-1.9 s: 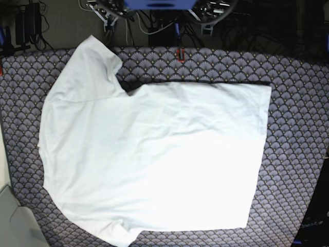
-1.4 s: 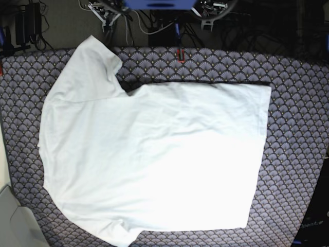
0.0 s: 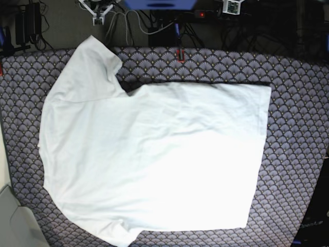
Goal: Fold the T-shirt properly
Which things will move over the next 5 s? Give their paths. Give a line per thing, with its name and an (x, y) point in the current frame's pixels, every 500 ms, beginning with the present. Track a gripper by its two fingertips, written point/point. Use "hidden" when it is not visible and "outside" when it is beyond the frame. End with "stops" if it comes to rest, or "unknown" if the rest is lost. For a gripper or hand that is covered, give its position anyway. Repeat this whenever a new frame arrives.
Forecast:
robot's left gripper: (215, 14)/(214, 14) (236, 40)/(222, 38) (249, 55)/(233, 53) (249, 56)/(233, 54) (249, 62)/(233, 60) (267, 81)/(251, 80) (284, 88)/(264, 91) (278, 93)/(259, 98) (267, 95)/(248, 99) (258, 96)/(254, 97) (257, 96)/(255, 96)
robot's right gripper: (107, 7)/(106, 7) (99, 14)/(99, 14) (93, 40)/(89, 40) (79, 47)/(73, 47) (86, 49)/(75, 52) (92, 54)/(78, 58) (87, 56)/(73, 61) (84, 60)/(70, 64) (85, 60)/(70, 64) (85, 60)/(70, 64) (77, 62)/(63, 66)

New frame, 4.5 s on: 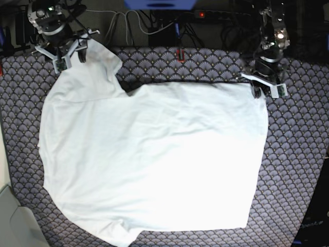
white T-shirt: (148, 152) (148, 152) (148, 152) (148, 152) (148, 152) (148, 152) (148, 153) (148, 153) (148, 158) (148, 167) (148, 176)
robot's left gripper: (259, 96)/(252, 97) (257, 96)/(255, 96) (257, 96)/(255, 96) (257, 96)/(255, 96) (257, 96)/(255, 96) (257, 96)/(255, 96) (257, 96)/(255, 96) (259, 100)/(257, 100) (261, 112)/(259, 112) (261, 127)/(259, 127) (263, 150)/(261, 150)
robot's right gripper: (85, 60)/(70, 64) (76, 64)/(61, 68) (65, 60)/(52, 62) (66, 60)/(53, 63) (71, 68)/(57, 71) (78, 64)/(65, 66) (82, 69)/(75, 71) (75, 73)/(73, 73) (64, 96)/(62, 97) (53, 124)/(51, 125) (50, 152)/(48, 152)

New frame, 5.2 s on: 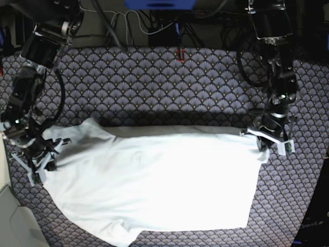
robot's left gripper: (261, 150)/(259, 150) (262, 168)/(260, 168) (257, 176)/(255, 176) (257, 186)/(255, 186) (254, 178)/(252, 178) (258, 182)/(249, 184) (266, 175)/(242, 181) (267, 156)/(242, 161) (269, 176)/(244, 181) (251, 164)/(233, 166) (237, 165)/(235, 165)
robot's right gripper: (55, 167)/(53, 167) (67, 176)/(66, 176) (64, 186)/(63, 186) (65, 197)/(63, 197) (62, 183)/(61, 184) (60, 170)/(59, 171) (58, 153)/(57, 154) (59, 142)/(58, 143) (56, 149)/(54, 150) (78, 146)/(76, 147) (89, 149)/(87, 150)

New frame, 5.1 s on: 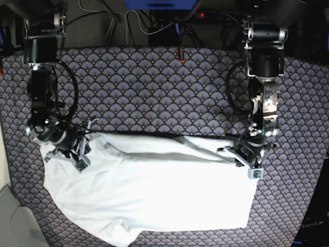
robot's left gripper: (237, 165)/(235, 165) (242, 165)/(232, 166) (251, 194)/(240, 195) (252, 198)/(242, 200) (251, 184)/(240, 184) (255, 173)/(234, 174) (255, 172)/(234, 173) (254, 162)/(233, 163) (268, 160)/(248, 164) (264, 151)/(245, 156) (262, 151)/(243, 155)
robot's right gripper: (89, 149)/(87, 150) (80, 149)/(76, 153) (69, 179)/(64, 181) (72, 178)/(67, 180) (59, 156)/(53, 160) (52, 142)/(41, 147) (53, 137)/(42, 142) (55, 134)/(44, 139) (52, 136)/(50, 137) stops

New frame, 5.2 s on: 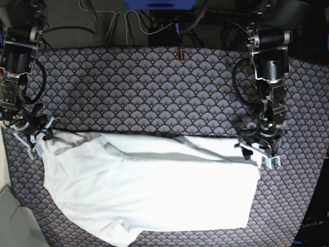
white T-shirt: (147, 183) (147, 183) (149, 178) (149, 164) (150, 148) (151, 137) (151, 133) (151, 129) stops
robot's left gripper: (260, 152)/(243, 156) (251, 154)/(249, 154) (254, 150)/(252, 150) (261, 133)/(259, 133) (270, 108)/(268, 108) (269, 97)/(267, 97) (269, 91)/(267, 91) (269, 86)/(268, 86) (274, 84)/(266, 84) (287, 82)/(274, 82) (280, 91)/(279, 91)
robot's right gripper: (52, 136)/(50, 137) (52, 136)/(50, 137) (49, 131)/(47, 132) (33, 117)/(30, 118) (32, 94)/(29, 95) (33, 85)/(30, 86) (34, 71)/(32, 73) (34, 67)/(32, 68) (30, 63)/(20, 67) (24, 71)/(5, 77) (49, 74)/(40, 78)

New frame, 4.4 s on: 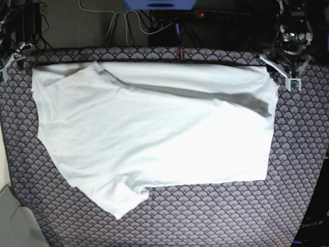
robot's left gripper: (282, 77)/(269, 77) (284, 91)/(283, 91) (257, 98)/(256, 98) (256, 94)/(255, 94) (256, 95)/(255, 95) (253, 92)/(252, 92) (253, 94)/(253, 94) (253, 92)/(253, 92) stops
robot's right gripper: (21, 68)/(2, 74) (48, 72)/(34, 79) (46, 87)/(43, 88) (54, 79)/(51, 81) (69, 96)/(67, 98) (53, 121)/(50, 122) (66, 82)/(63, 84) (86, 74)/(84, 76) (82, 124)/(79, 126) (89, 74)/(86, 76) (106, 76)/(103, 78)

